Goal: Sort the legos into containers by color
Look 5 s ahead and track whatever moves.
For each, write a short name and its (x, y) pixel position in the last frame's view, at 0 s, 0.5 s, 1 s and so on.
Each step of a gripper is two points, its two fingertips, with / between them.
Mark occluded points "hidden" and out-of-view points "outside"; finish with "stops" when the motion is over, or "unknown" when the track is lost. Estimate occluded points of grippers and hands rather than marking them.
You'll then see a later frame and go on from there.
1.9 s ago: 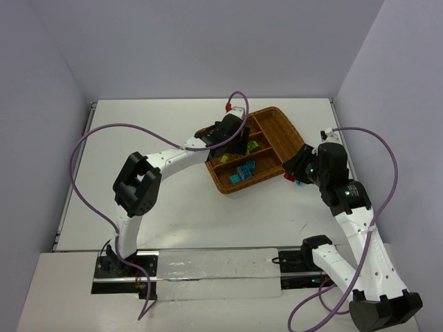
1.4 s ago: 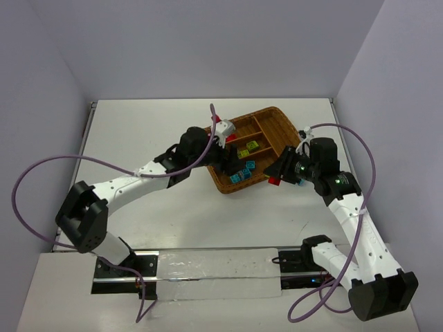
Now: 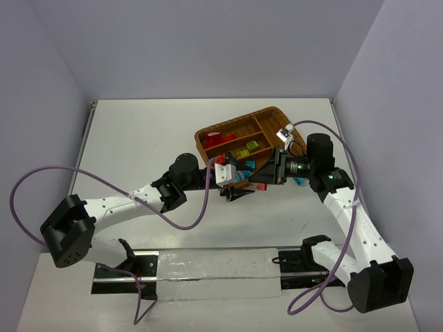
small lime green lego brick: (253, 181) (254, 182) (254, 182) (254, 183) (254, 183) hidden hidden (250, 184) (249, 182) (247, 182) (239, 177)
robot's left gripper: (253, 169)/(255, 190) (257, 173)/(259, 188) (258, 173)/(259, 189) (255, 174)/(256, 189) (256, 172)/(257, 186) (257, 174)/(258, 184) (257, 174)/(258, 183) (254, 178)/(255, 187) (251, 177)/(253, 186) (248, 177)/(249, 187) (236, 175)/(238, 183)

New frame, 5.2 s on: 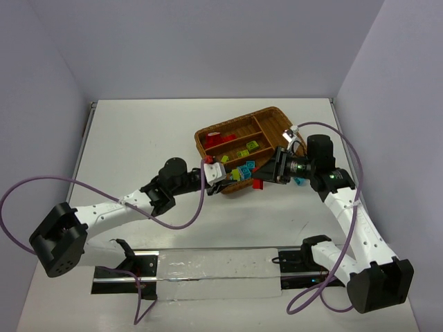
red lego brick: (258, 179) (280, 176) (278, 172) (266, 155) (248, 131) (245, 132) (242, 132) stops
small lime green lego brick: (235, 174) (241, 153) hidden (231, 158) stops
robot's left gripper: (234, 171)/(237, 179) (241, 139)/(248, 142) (231, 149)/(239, 152) (215, 149)/(234, 153) (171, 145)/(192, 139) (170, 156)/(190, 149) (170, 156)/(191, 149) (175, 157)/(195, 152) stops
robot's right gripper: (252, 175)/(257, 176) (275, 167)/(282, 170) (276, 167)/(283, 170) (262, 146)/(269, 149) (244, 124)/(251, 127) (230, 114)/(245, 120) (276, 128)/(291, 138) (295, 171)/(310, 182) (289, 175)/(306, 183) (286, 164)/(298, 171) (280, 163)/(287, 168)

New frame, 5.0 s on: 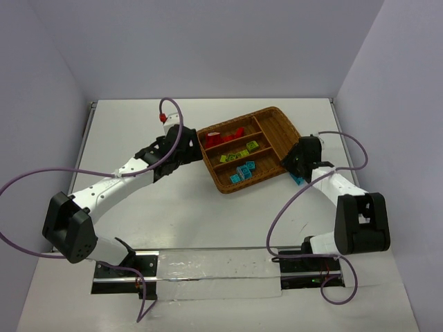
wicker divided tray: (251, 149) (237, 146) stops
red lego brick: (239, 132) (225, 130) stops
small lime green lego brick: (231, 158) (217, 156) stops
long turquoise lego brick: (297, 177) (297, 177) (297, 177) (296, 176) (296, 174) (297, 175) (298, 177) (299, 179) (299, 180) (293, 177) (266, 164)
long lime green lego brick: hidden hidden (307, 172) hidden hidden hidden hidden hidden hidden hidden (265, 146)
lavender lego brick: hidden hidden (302, 170) (302, 170) (301, 170) (302, 171) hidden hidden hidden hidden (264, 155)
robot's left gripper: (178, 156)/(198, 151) (178, 155)/(198, 151) (178, 155)/(198, 151) (178, 155)/(198, 151) (179, 156)/(199, 152) (179, 156)/(199, 152) (180, 156)/(200, 152) (181, 156)/(201, 153) (182, 157)/(202, 153) (182, 157)/(202, 154) (189, 137)/(209, 132)
robot's right gripper: (280, 163)/(287, 168) (263, 159)/(272, 163) (300, 157)/(315, 169) (300, 170)/(311, 181) (299, 166)/(310, 178) (299, 161)/(309, 172) (299, 164)/(309, 173) (297, 166)/(310, 177) (299, 172)/(309, 179) (298, 173)/(305, 178) (259, 155)/(266, 155)

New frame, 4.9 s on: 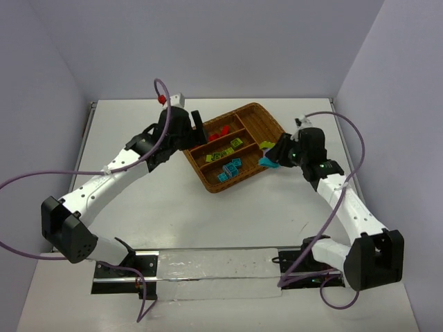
long turquoise lego brick: (269, 163) (250, 173) (244, 177) (244, 178) (244, 178) (244, 177) (257, 178) (266, 171) (265, 170) stops
long lime green lego brick: (268, 145) (247, 155) (239, 159) (239, 160) (239, 160) (238, 160) (225, 145) (218, 151) hidden hidden hidden
lavender lego brick: (267, 154) (247, 163) (240, 167) (240, 168) (240, 168) (240, 168) (254, 167) (266, 162) (265, 160) (263, 160) (261, 159)
robot's left gripper: (186, 139)/(206, 135) (219, 145)/(233, 140) (229, 155)/(240, 149) (233, 157)/(241, 151) (231, 164)/(242, 158) (234, 161)/(239, 158) (220, 145)/(225, 142) (215, 149)/(223, 147) (215, 145)/(230, 141) (235, 167)/(248, 165) (247, 169)/(255, 165)
robot's right gripper: (266, 154)/(273, 156) (243, 165)/(249, 163) (241, 169)/(247, 166) (240, 169)/(246, 167) (240, 169)/(246, 166) (240, 169)/(247, 166) (253, 170)/(260, 169) (267, 162)/(275, 163) (265, 163)/(274, 165) (259, 161)/(266, 163) (258, 159)/(265, 162)

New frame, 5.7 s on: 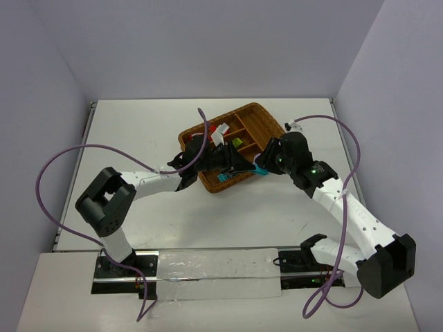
long turquoise lego brick: (260, 169) (251, 171) (241, 169) (235, 164) (236, 162) (239, 160) stops
lavender lego brick: (259, 159) (267, 153) (274, 150) (277, 153) (276, 155) (272, 156) (258, 161) (251, 165) (248, 168) stops
lavender lego brick: hidden hidden (278, 151) (280, 153) (280, 155) (276, 157) (264, 161) (257, 165) (254, 168) stops
robot's left gripper: (252, 168)/(254, 167) (249, 173)/(252, 172) (235, 163)/(240, 162) (226, 158)/(231, 157) (210, 157)/(228, 154) (204, 150)/(223, 148) (224, 154)/(240, 154) (234, 156)/(246, 153) (239, 162)/(250, 159) (245, 167)/(253, 164) (249, 166)/(253, 165)
robot's right gripper: (257, 160)/(265, 162) (268, 148)/(275, 152) (276, 146)/(283, 150) (277, 151)/(284, 155) (276, 153)/(284, 157) (274, 154)/(281, 158) (258, 160)/(264, 160) (251, 167)/(257, 165) (248, 169)/(255, 167) stops

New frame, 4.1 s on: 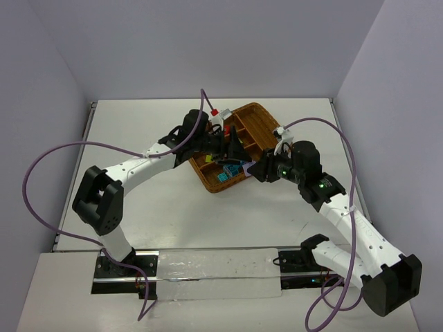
lavender lego brick: (248, 169) (248, 169) (248, 168) (248, 168) (246, 168) (239, 160) (234, 140) (248, 122) hidden hidden (262, 140)
lavender lego brick: (253, 169) (253, 169) (253, 168) (253, 168) (252, 167) (252, 167) hidden hidden hidden (269, 146) (268, 147)
robot's left gripper: (240, 162)/(251, 159) (247, 167)/(253, 165) (249, 166)/(252, 165) (247, 165)/(251, 164) (247, 165)/(251, 164) (237, 160)/(241, 158) (226, 145)/(231, 143) (245, 123)/(251, 122) (257, 122)/(261, 120) (255, 125)/(270, 118) (245, 109)/(263, 103)
robot's right gripper: (248, 169)/(254, 167) (248, 169)/(255, 167) (248, 170)/(258, 167) (248, 169)/(260, 166) (247, 171)/(254, 169) (248, 176)/(255, 173) (265, 170)/(273, 170) (278, 152)/(286, 155) (278, 144)/(285, 147) (264, 131)/(280, 139) (277, 130)/(296, 140)

